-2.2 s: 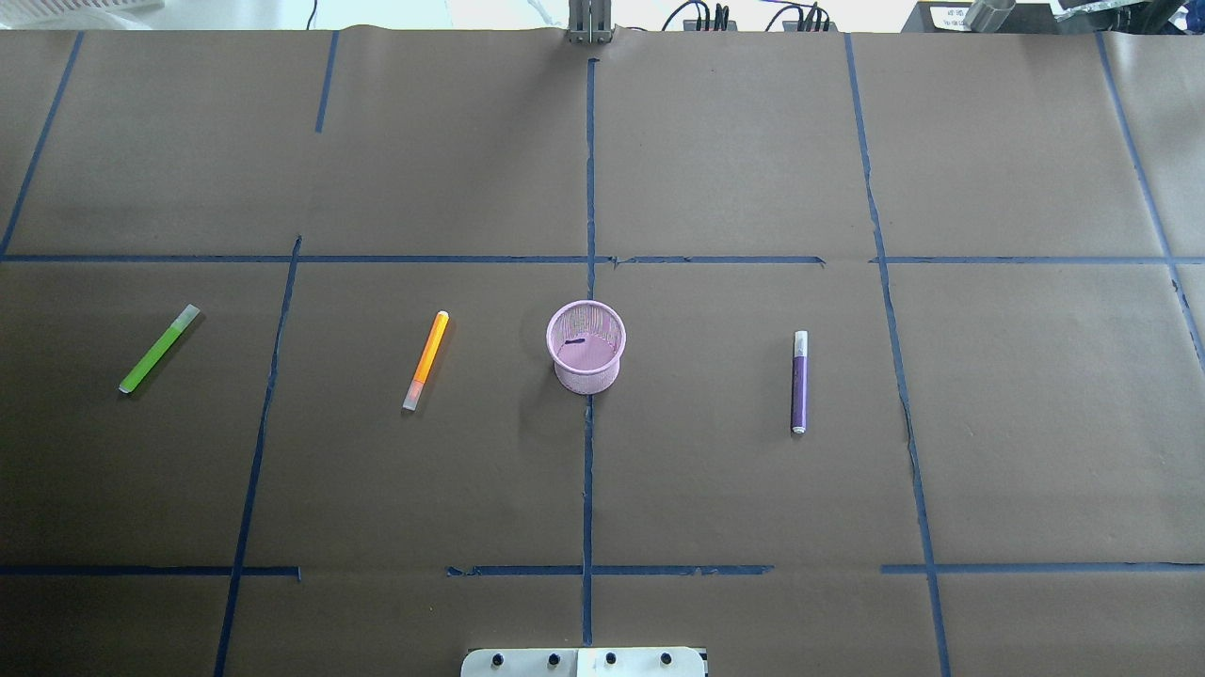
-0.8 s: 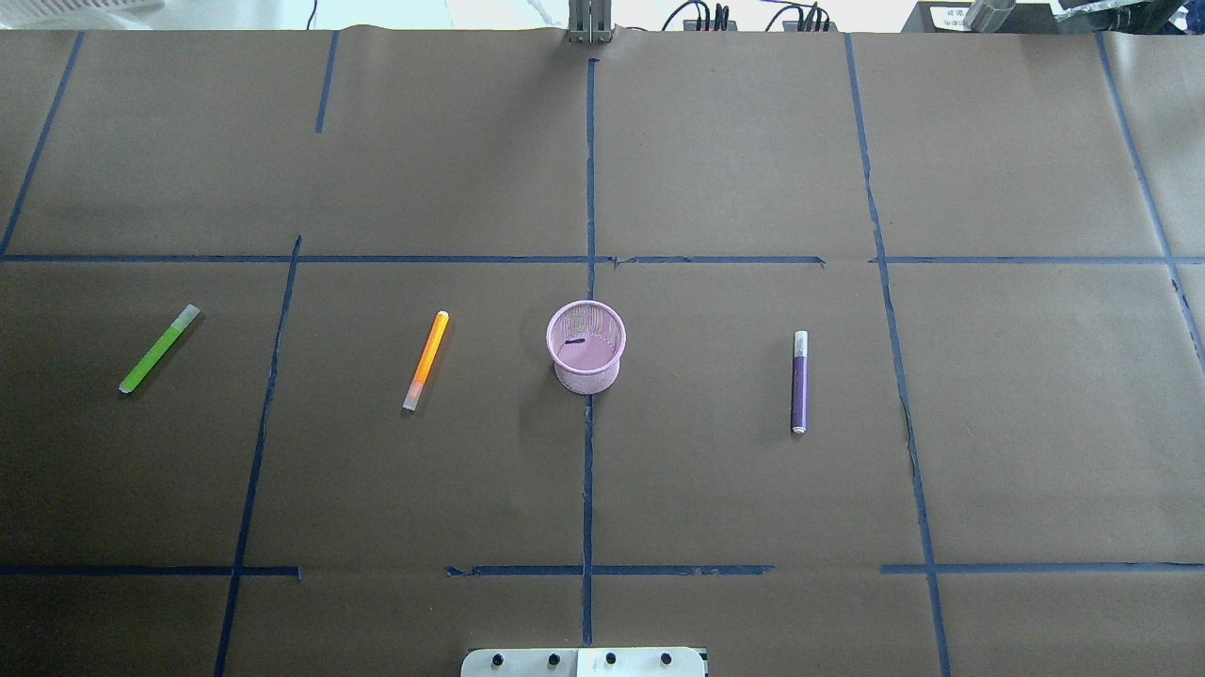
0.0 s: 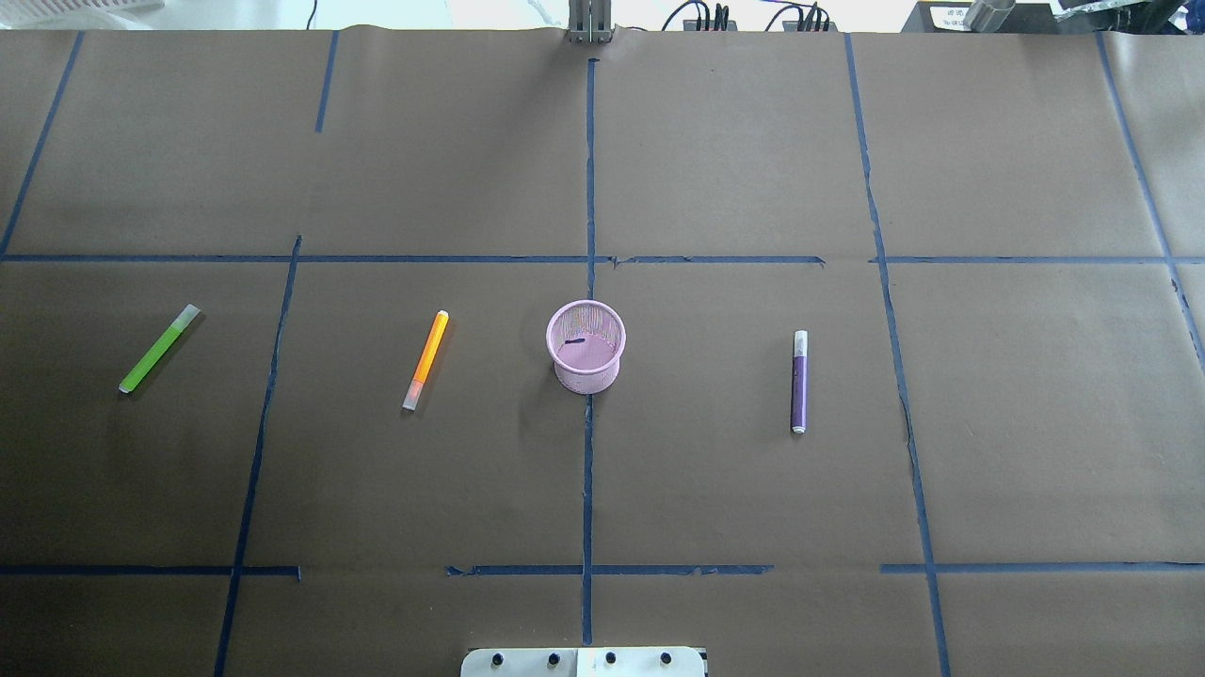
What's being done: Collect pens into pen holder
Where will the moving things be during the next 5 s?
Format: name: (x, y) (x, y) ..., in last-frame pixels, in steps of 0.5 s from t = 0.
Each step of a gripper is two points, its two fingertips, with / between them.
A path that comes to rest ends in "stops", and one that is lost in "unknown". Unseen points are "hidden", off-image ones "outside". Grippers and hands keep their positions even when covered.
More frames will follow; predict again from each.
green pen: (160, 350) (160, 350) (160, 350) (160, 350) (160, 350) (160, 350) (160, 350) (162, 348) (169, 343) (210, 297) (385, 210)
robot's left gripper: outside outside/(44, 253) (69, 256)/(116, 290) (134, 294)/(177, 327) (145, 290)/(189, 322) (146, 303)/(191, 335) (156, 315)/(196, 344) (166, 328)/(184, 340) (174, 329)/(182, 335) (221, 280)/(229, 286) (352, 194)/(361, 202)

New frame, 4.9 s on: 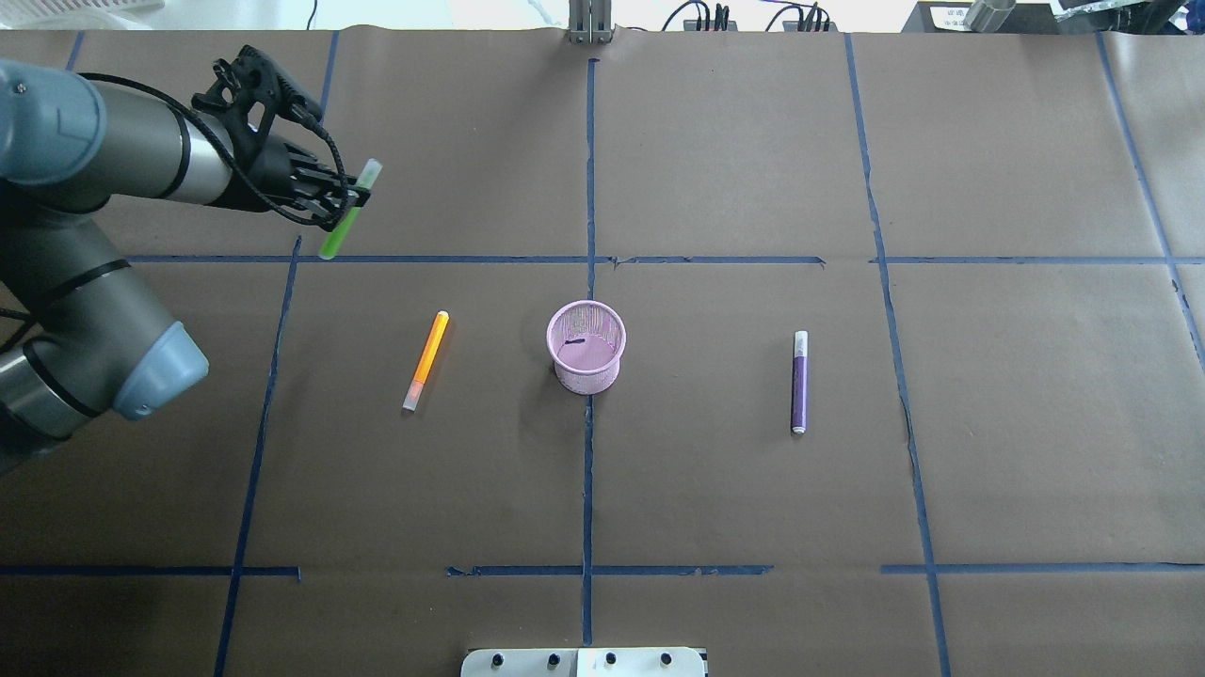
green pen: (350, 209) (487, 214) (564, 235) (579, 246) (598, 280) (595, 297) (585, 311) (586, 326) stops
robot's left gripper: (319, 206)/(328, 214) (444, 190)/(453, 199) (571, 219)/(581, 229) (587, 232)/(596, 241) (596, 256)/(605, 265) (596, 285)/(605, 295) (587, 292)/(596, 301) (573, 281)/(599, 304) (557, 271)/(608, 316) (557, 232)/(615, 273) (488, 169)/(546, 200)

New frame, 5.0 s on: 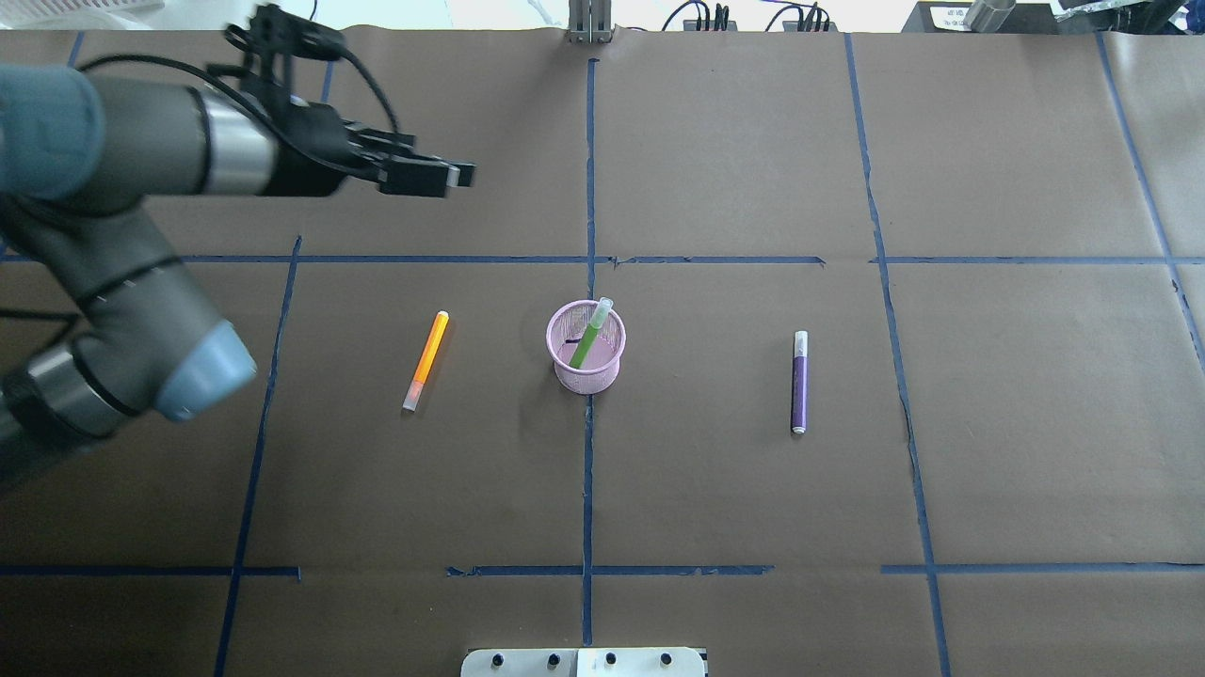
yellow pen: hidden hidden hidden hidden hidden hidden hidden hidden (1111, 203) (966, 209) (812, 215)
robot's left gripper: (474, 164)/(532, 195) (309, 116)/(358, 137) (259, 103)/(305, 120) (257, 103)/(304, 121) (257, 103)/(303, 121) (257, 103)/(303, 121) (257, 103)/(303, 121) (257, 103)/(303, 121) (257, 104)/(303, 122) (256, 105)/(302, 123) (219, 129)/(265, 153)
robot's right gripper: outside outside outside outside outside outside outside (1201, 251)/outside (1097, 184)/(1105, 177) (877, 162)/(885, 153) (718, 189)/(727, 181)

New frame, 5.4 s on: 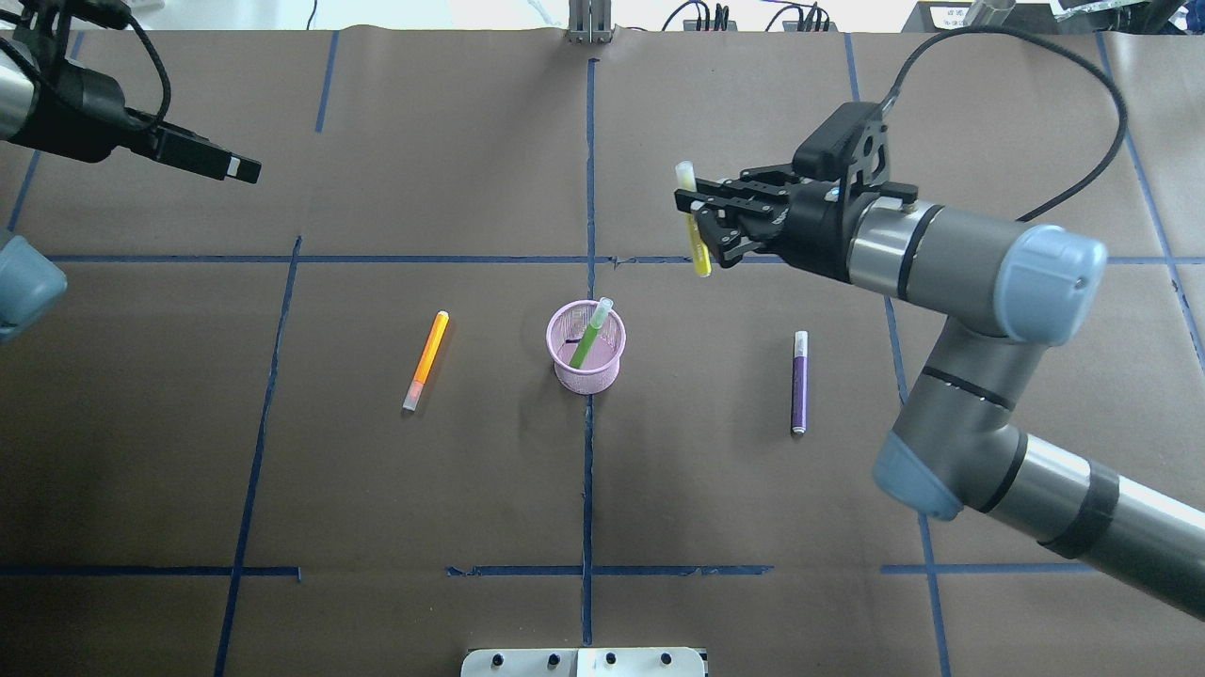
yellow pen: (695, 220) (640, 244) (584, 268) (573, 302) (582, 329) stops
robot's left gripper: (221, 157)/(271, 180) (312, 208)/(368, 234) (331, 222)/(388, 250) (331, 223)/(388, 250) (331, 223)/(388, 251) (346, 232)/(404, 259) (374, 270)/(433, 297) (393, 296)/(453, 324) (403, 314)/(463, 340) (406, 323)/(463, 348) (423, 331)/(450, 343)
robot's right gripper: (645, 204)/(656, 195) (585, 208)/(596, 200) (550, 247)/(561, 239) (545, 276)/(560, 266) (531, 286)/(579, 251) (546, 265)/(612, 220) (617, 249)/(688, 204) (686, 235)/(759, 196) (722, 222)/(795, 188) stops

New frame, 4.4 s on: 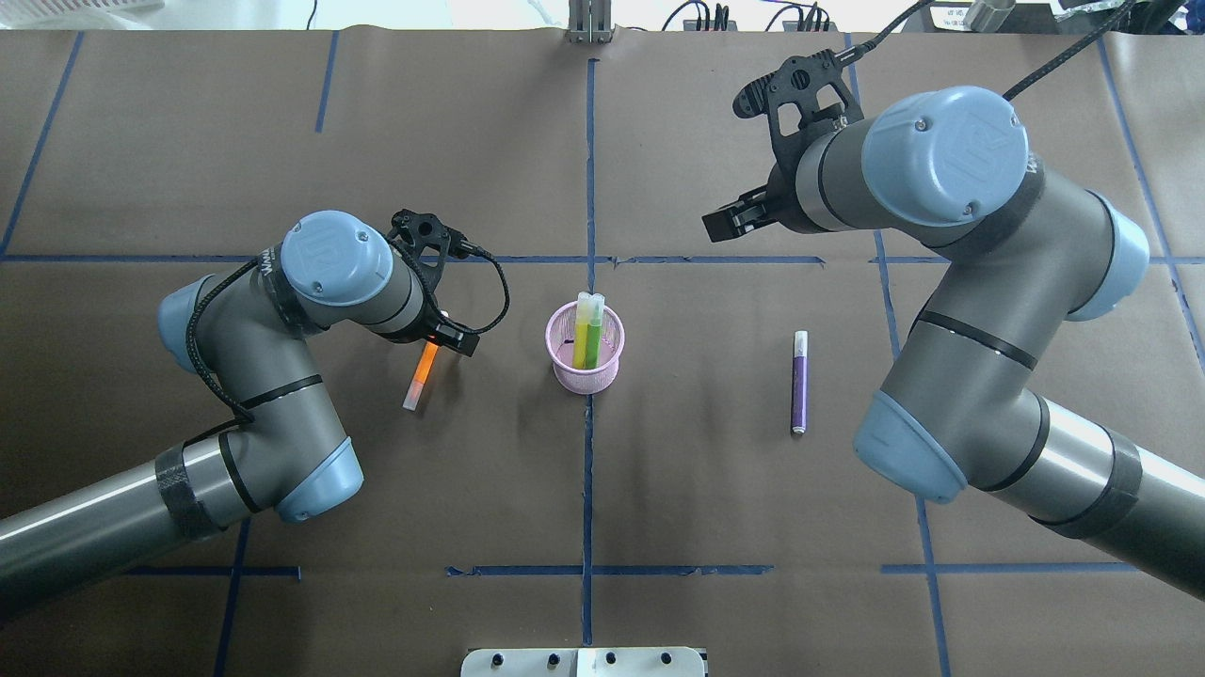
orange pen: (425, 361) (427, 361) (426, 345) (436, 301) (472, 219) (515, 217) (553, 266) (574, 294) (582, 320) (584, 335) (584, 335)
robot's left gripper: (405, 322)/(464, 348) (418, 329)/(454, 345) (433, 334)/(444, 338) (438, 305)/(449, 310) (468, 202)/(480, 207) (514, 171)/(525, 178) (550, 220)/(560, 227) (578, 265)/(588, 272) (586, 276)/(597, 283) (568, 265)/(611, 296) (559, 224)/(620, 263)
robot's right gripper: (723, 222)/(796, 188) (721, 221)/(794, 188) (721, 222)/(794, 189) (722, 220)/(794, 187) (725, 221)/(796, 187) (727, 224)/(798, 189) (727, 226)/(797, 191) (727, 226)/(797, 192) (727, 226)/(797, 192) (727, 226)/(798, 191) (751, 242)/(819, 208)

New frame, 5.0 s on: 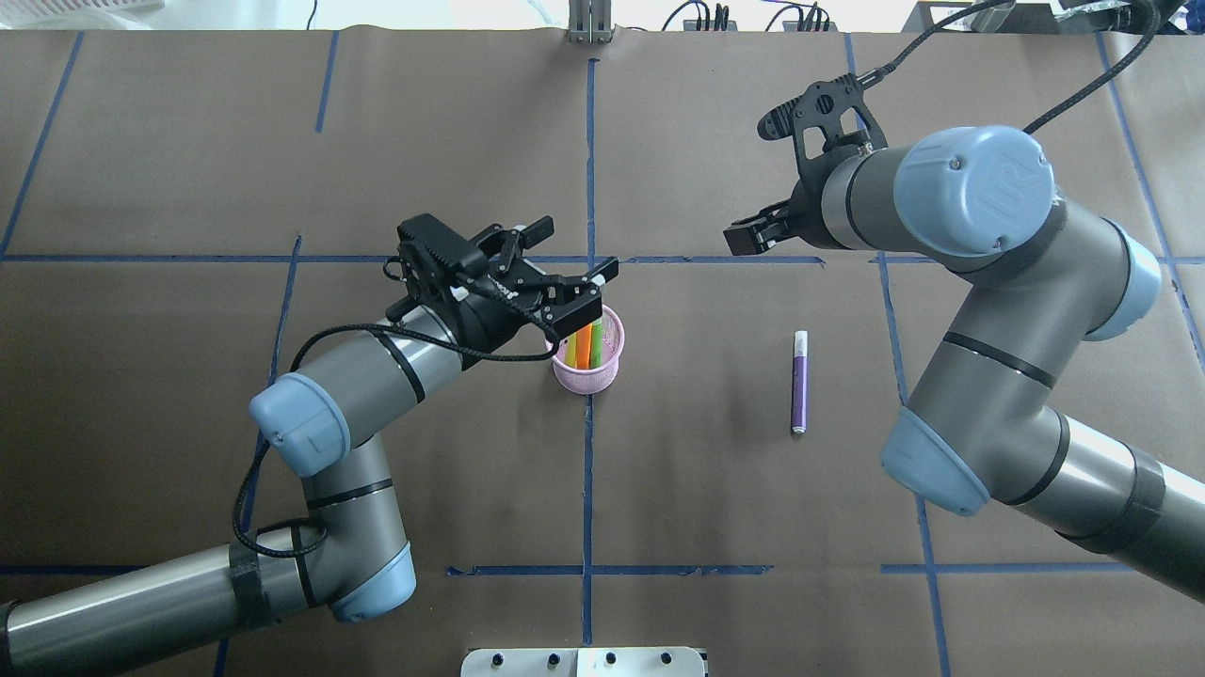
robot's left gripper: (559, 218)/(621, 257) (527, 173)/(601, 203) (427, 188)/(500, 213) (373, 194)/(444, 218) (362, 199)/(433, 223) (359, 202)/(429, 225) stops
robot's right gripper: (755, 247)/(823, 214) (802, 309)/(869, 285) (805, 349)/(873, 337) (765, 358)/(832, 351) (773, 356)/(839, 351) (783, 356)/(842, 353) (785, 355)/(831, 353) (780, 359)/(826, 356) (782, 363)/(820, 361) (794, 358)/(806, 358) (786, 339)/(798, 338)

